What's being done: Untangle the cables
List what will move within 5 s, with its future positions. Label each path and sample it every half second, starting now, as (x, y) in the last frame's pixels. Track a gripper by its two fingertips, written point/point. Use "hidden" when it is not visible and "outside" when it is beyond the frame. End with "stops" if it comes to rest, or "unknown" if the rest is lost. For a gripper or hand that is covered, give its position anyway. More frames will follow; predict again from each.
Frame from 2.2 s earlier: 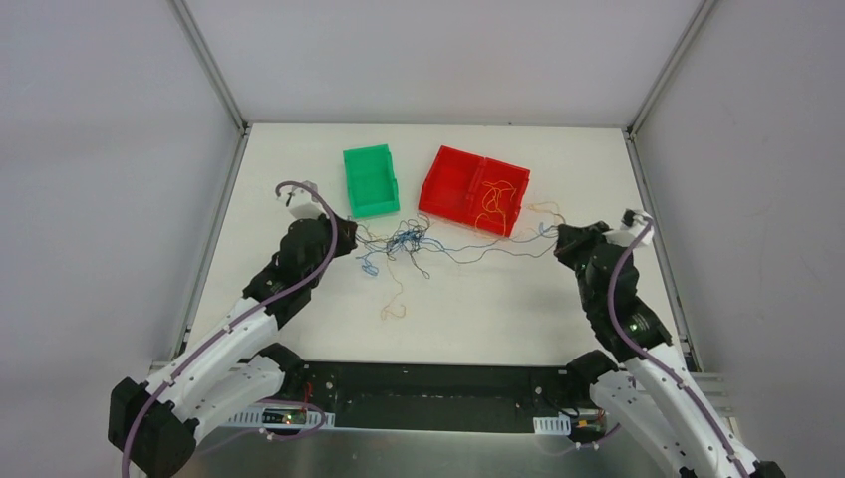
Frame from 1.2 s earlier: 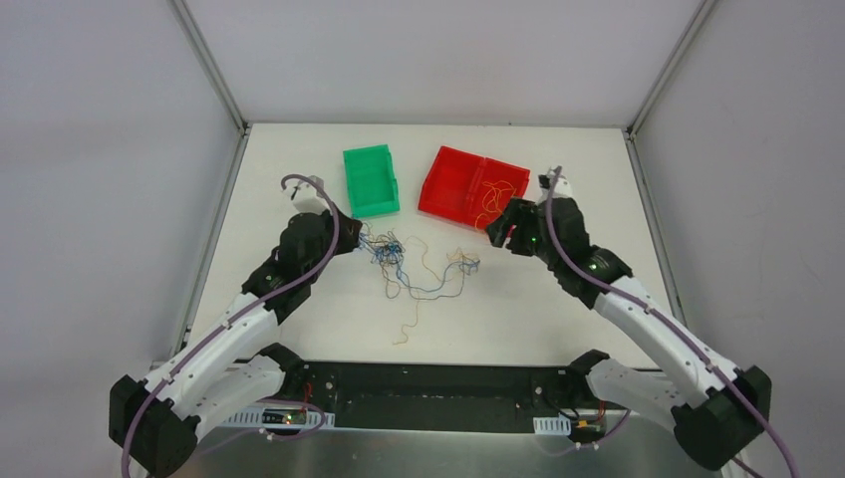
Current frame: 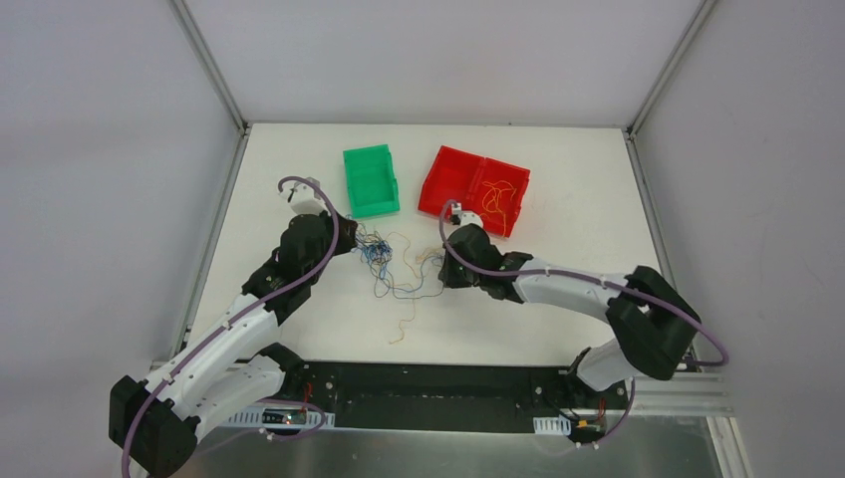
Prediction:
tangle of blue and black cables: (378, 254) (394, 245) (394, 240) (417, 253) (453, 269) (455, 271) (451, 270) (448, 270) (447, 271) (446, 271) (437, 267)
thin orange cable: (419, 256) (480, 214) (527, 223) (540, 238) (514, 230) (500, 238) (490, 242) (473, 246) (474, 249) (477, 253) (504, 234)
thin orange cable: (397, 292) (390, 284) (372, 280) (395, 294) (440, 315) (440, 316) (439, 315) (435, 315) (433, 316) (433, 316) (426, 313)
thin dark blue cable: (374, 250) (378, 250) (371, 251) (382, 261) (409, 267) (409, 267) (409, 266) (410, 267) (411, 269) stops
knotted blue cable: (419, 273) (448, 257) (474, 250) (492, 261) (493, 268) (484, 270) (475, 272) (459, 278) (459, 279) (459, 279) (475, 271)
robot's left gripper: (354, 221)/(354, 221) (339, 224)/(339, 224) (315, 228)/(316, 228) (318, 230)/(350, 216) (427, 240)/(449, 257) (460, 243)/(471, 266) (464, 241)/(464, 242) (444, 241)/(444, 241) (456, 264)/(456, 264) (456, 265)/(456, 265) (413, 230)/(413, 230)
robot's right gripper: (440, 275)/(440, 275) (530, 196)/(530, 196) (628, 208)/(628, 208) (565, 214)/(565, 214) (520, 211)/(520, 211) (492, 216)/(492, 216) (484, 209)/(502, 217) (475, 244)/(499, 248) (459, 254)/(486, 253) (459, 252)/(474, 251) (515, 225)/(515, 225)

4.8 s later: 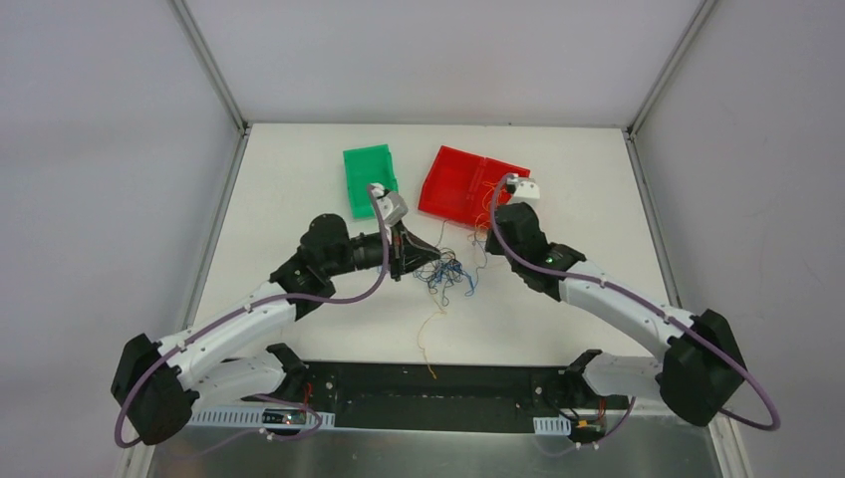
tangle of blue and black cables: (446, 271) (418, 259) (417, 260) (415, 260) (403, 257) (391, 254) stops
thin orange cable: (486, 238) (543, 226) (541, 228) (541, 231) (552, 240) (564, 248) (516, 247) (501, 196) (500, 176) (496, 176) (495, 193)
thin orange cable: (432, 316) (415, 308) (414, 306) (412, 304) (403, 304) (395, 304) stops
thin dark blue cable: (429, 269) (390, 263) (389, 263) (388, 263) (382, 262) (375, 262) stops
knotted blue cable: (466, 273) (494, 265) (489, 264) (478, 263) (438, 262) (399, 262) (385, 263) stops
robot's left gripper: (441, 251)/(441, 252) (332, 218)/(332, 218) (389, 229)/(419, 236) (447, 253)/(469, 277) (466, 272)/(467, 273) (395, 231)/(395, 231) (379, 231)/(379, 231) stops
robot's right gripper: (490, 230)/(490, 230) (569, 226)/(569, 226) (557, 225)/(557, 225) (548, 228)/(548, 228) (548, 230)/(548, 230) (594, 239)/(594, 239) (539, 230)/(539, 230) (521, 176)/(521, 176) (512, 147)/(512, 147) (519, 145)/(519, 145) (519, 181)/(519, 181)

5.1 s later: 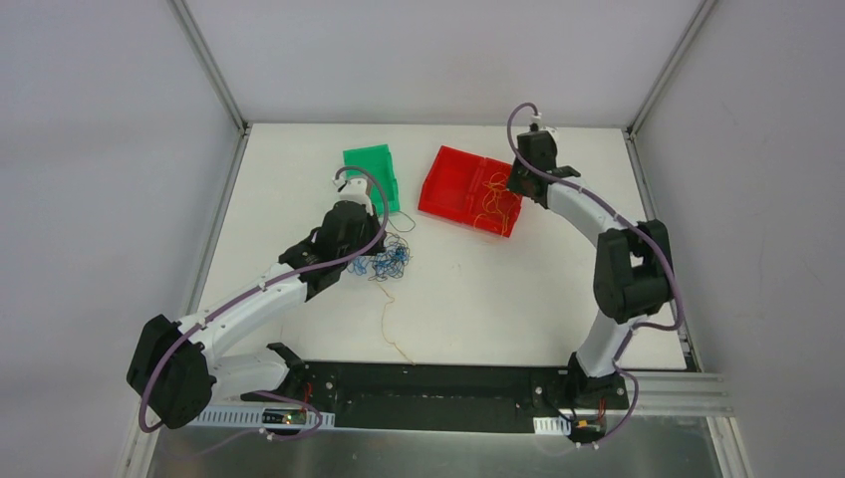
tangle of blue and black cables: (391, 255) (392, 256) (404, 264) (420, 281) (417, 279) (434, 271) (450, 263) (453, 252) (450, 242) (362, 238) (351, 240)
thin orange cable: (391, 304) (391, 304) (392, 307) (395, 326) (393, 326) (404, 318) (415, 310) (424, 302) (439, 294) (374, 294) (360, 298)
thin dark blue cable: (375, 263) (378, 263) (419, 252) (434, 257) (434, 257) (448, 252) (462, 246) (475, 238) (496, 230) (593, 228) (528, 214)
knotted blue cable: (387, 263) (389, 264) (399, 271) (401, 283) (399, 283) (416, 280) (434, 277) (441, 269) (455, 257) (382, 262) (362, 253)
robot's left gripper: (385, 231)/(385, 231) (394, 234)/(394, 234) (429, 242)/(429, 242) (441, 249)/(441, 249) (439, 246)/(439, 246) (430, 231)/(451, 256) (420, 231)/(444, 258) (445, 250)/(454, 260) (428, 231)/(429, 231) (338, 220)/(338, 220) (343, 223)/(343, 223)
robot's right gripper: (514, 184)/(514, 184) (499, 180)/(523, 184) (456, 239)/(484, 237) (424, 270)/(446, 252) (421, 279)/(437, 259) (426, 273)/(426, 273) (453, 236)/(453, 236) (460, 231)/(460, 231) (500, 217)/(500, 217) (598, 213)/(598, 213) (550, 207)/(550, 207)

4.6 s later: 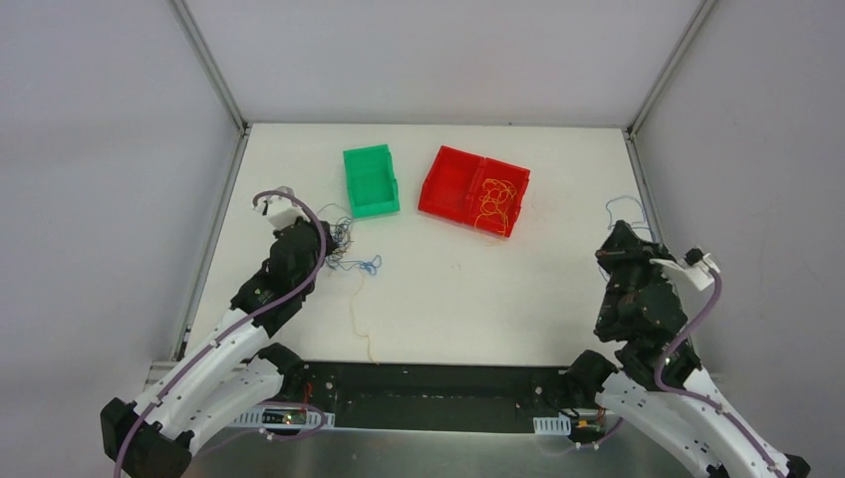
tangle of blue and black cables: (335, 236) (358, 242) (355, 242) (356, 242) (357, 243) (358, 243) (359, 244) (367, 250) (433, 269) (441, 274) (448, 259)
thin orange cable: (354, 294) (363, 300) (363, 300) (364, 300) (364, 300) (365, 300) (366, 301) (374, 302) (420, 321) (414, 314) (414, 295)
thin dark blue cable: (622, 227) (491, 209) (435, 202) (434, 177) (452, 184) stops
knotted blue cable: (359, 264) (363, 248) (363, 246) (363, 246) (363, 246) (363, 246) (363, 247) (374, 251) (441, 273) (460, 327) (455, 319)
robot's left gripper: (326, 221)/(326, 221) (343, 221)/(343, 221) (343, 220)/(344, 220) (345, 221)/(345, 221) (346, 221)/(346, 221) (348, 222)/(348, 222) (349, 223)/(349, 223) (370, 228)/(370, 228) (432, 246)/(432, 247) (438, 253)/(438, 253) (382, 216)/(415, 227)
robot's right gripper: (621, 221)/(621, 221) (504, 200)/(504, 200) (434, 168)/(434, 168) (439, 152)/(439, 152) (462, 161)/(462, 161) (450, 175)/(450, 175) (440, 185)/(452, 184) (443, 191)/(474, 186) (447, 262)/(473, 254) (442, 265)/(448, 262) (464, 248)/(464, 248)

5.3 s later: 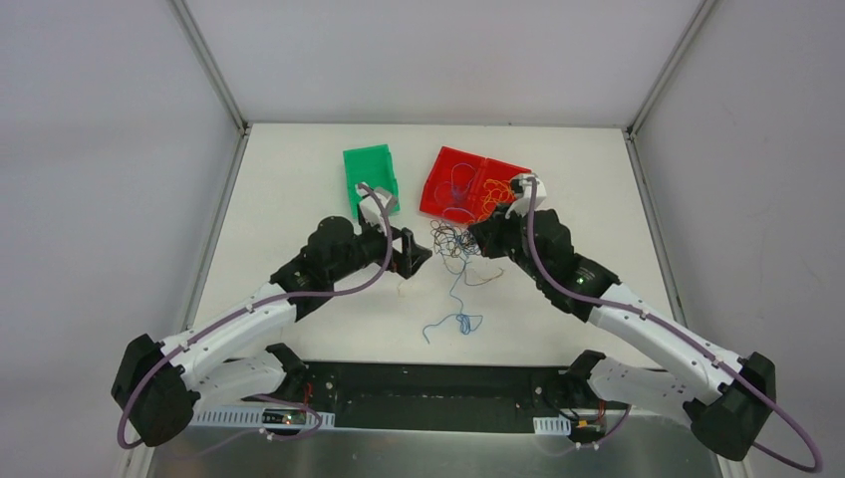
tangle of blue and black cables: (457, 242) (458, 246) (467, 239) (498, 227) (507, 230) (453, 246) (457, 258) (463, 253) (489, 245) (535, 247) (528, 263)
thin orange cable: (421, 271) (426, 265) (434, 256) (442, 232) (431, 222) (419, 234) (430, 229) (437, 204) (389, 159) (322, 155) (379, 203)
knotted blue cable: (457, 313) (457, 306) (459, 300) (459, 276) (447, 255) (433, 259) (449, 274) (428, 283) stops
robot's left gripper: (403, 230)/(432, 250) (417, 232)/(440, 259) (431, 240)/(439, 253) (423, 224)/(423, 224) (362, 213)/(363, 213) (386, 217)/(386, 217) (425, 208)/(425, 208) (428, 160)/(428, 160) (313, 106)/(313, 106) (268, 122)/(268, 122) (341, 144)/(342, 144)
robot's right gripper: (471, 226)/(471, 226) (471, 229)/(471, 229) (479, 223)/(479, 223) (512, 219)/(512, 219) (555, 215)/(555, 215) (487, 228)/(519, 232) (436, 253)/(466, 239) (447, 247)/(458, 243) (484, 232)/(493, 233) (540, 237)/(545, 241) (525, 226)/(551, 246)

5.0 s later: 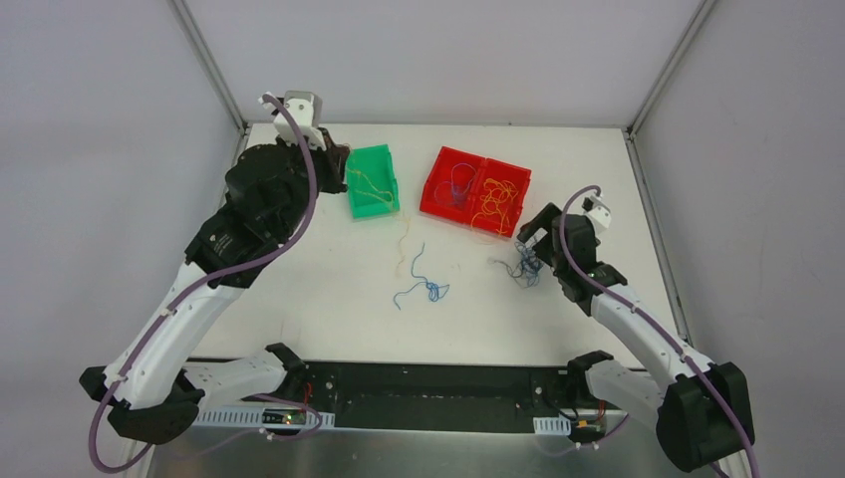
thin orange cable: (384, 207) (412, 216) (435, 245) (447, 258) (461, 249) (478, 229) (498, 201) (503, 198) (510, 197) (484, 231) (481, 240)
knotted blue cable: (424, 284) (424, 284) (424, 284) (424, 284) (427, 284) (441, 283) (463, 281) (455, 281) (454, 275) (455, 263) (441, 267)
robot's left gripper: (346, 145)/(347, 145) (404, 166)/(404, 166) (444, 198)/(444, 198) (457, 210)/(467, 223) (421, 199)/(445, 227) (453, 232)/(466, 255) (456, 235)/(467, 259) (466, 254)/(471, 264) (475, 254)/(475, 254) (464, 236)/(464, 236) (456, 246)/(456, 246)
robot's right gripper: (524, 227)/(551, 247) (484, 230)/(515, 231) (449, 258)/(467, 237) (441, 240)/(441, 240) (454, 218)/(454, 218) (481, 168)/(481, 168) (498, 149)/(498, 149) (500, 145)/(500, 145) (510, 153)/(510, 153) (483, 220)/(483, 220) (475, 219)/(475, 219)

